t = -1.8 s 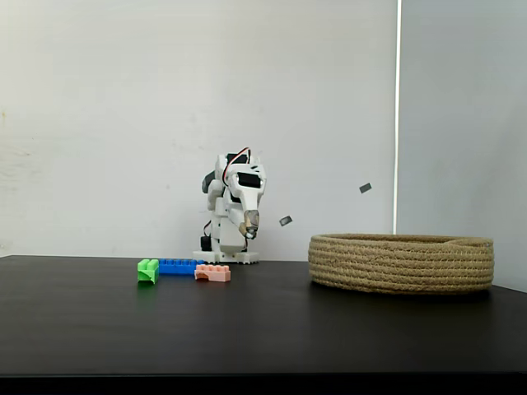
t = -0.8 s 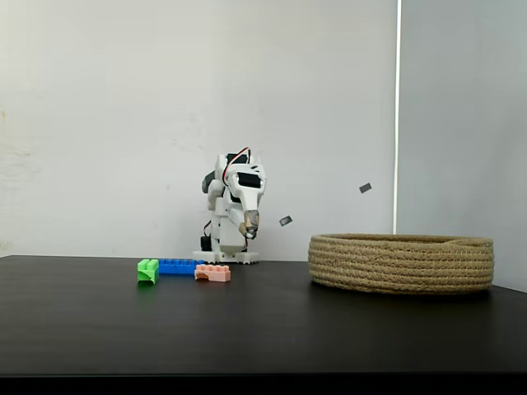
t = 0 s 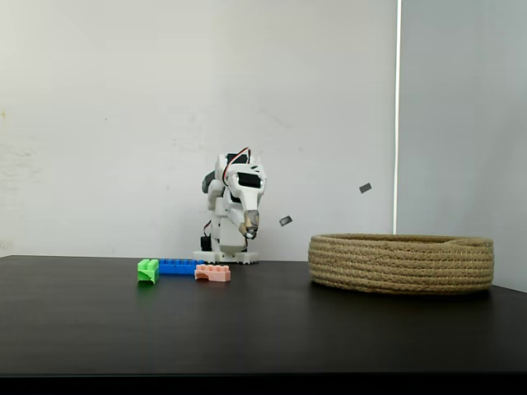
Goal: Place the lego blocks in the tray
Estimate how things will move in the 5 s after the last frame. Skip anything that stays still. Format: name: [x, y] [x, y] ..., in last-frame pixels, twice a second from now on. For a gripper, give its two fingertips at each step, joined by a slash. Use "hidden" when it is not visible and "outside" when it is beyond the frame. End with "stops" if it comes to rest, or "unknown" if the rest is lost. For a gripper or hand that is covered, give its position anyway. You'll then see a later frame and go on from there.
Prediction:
blue lego block: [181, 267] [181, 267] [181, 267] [181, 267] [181, 267] [181, 267] [181, 265] [209, 215] hidden hidden hidden
white robot gripper: [253, 235]/[249, 238] [249, 235]/[245, 244] [224, 214]/[225, 230] [197, 218]/[205, 232] [175, 245]/[191, 256] [164, 259]/[182, 266] [172, 266]/[180, 266] [201, 215]/[207, 215] [259, 211]/[261, 217] [317, 207]/[315, 219] [352, 206]/[348, 224]

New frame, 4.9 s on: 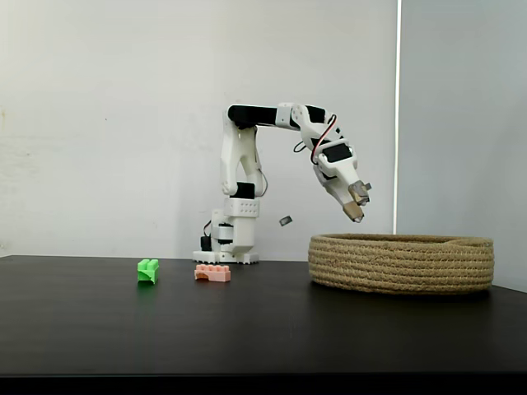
pink lego block: [212, 273] [212, 273] [212, 273] [212, 273] [214, 273] [215, 272] [248, 244] [335, 200] hidden hidden hidden
white robot gripper: [364, 203]/[358, 221] [306, 218]/[310, 233] [248, 233]/[261, 244] [189, 249]/[212, 256] [194, 260]/[212, 264] [199, 272]/[212, 272] [234, 247]/[242, 245] [324, 202]/[323, 207] [315, 193]/[317, 205] [278, 194]/[287, 210] [183, 209]/[208, 229]

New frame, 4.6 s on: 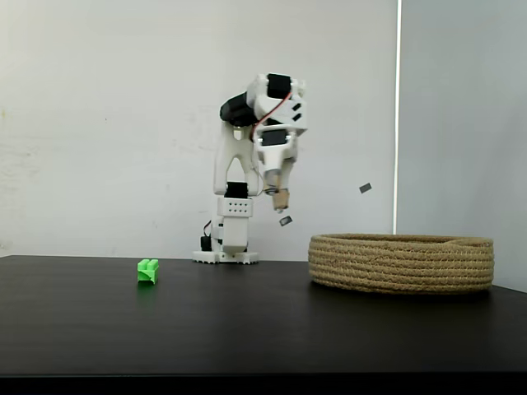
green lego block: [148, 271] [148, 271] [148, 271] [148, 271] [148, 271] [150, 272] [148, 272] [129, 271] [128, 269] [240, 218] [326, 197]
white robot gripper: [271, 194]/[281, 211] [161, 213]/[190, 234] [164, 216]/[148, 228] [160, 235]/[126, 240] [174, 259]/[137, 261] [174, 266]/[134, 269] [162, 266]/[120, 272] [146, 281]/[122, 276] [147, 279]/[130, 275] [256, 227]/[238, 224] [341, 200]/[326, 204]

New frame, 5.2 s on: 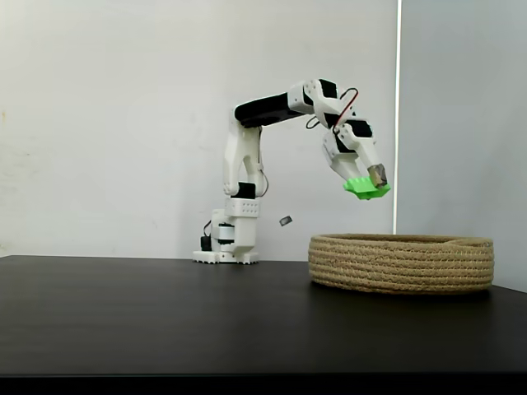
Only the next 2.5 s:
green lego block: [366, 188] [383, 220] hidden hidden hidden hidden
white robot gripper: [381, 188]/[366, 194] [388, 164]/[372, 191] [333, 162]/[325, 182] [277, 198]/[275, 201] [263, 226]/[260, 228] [252, 246]/[249, 249]

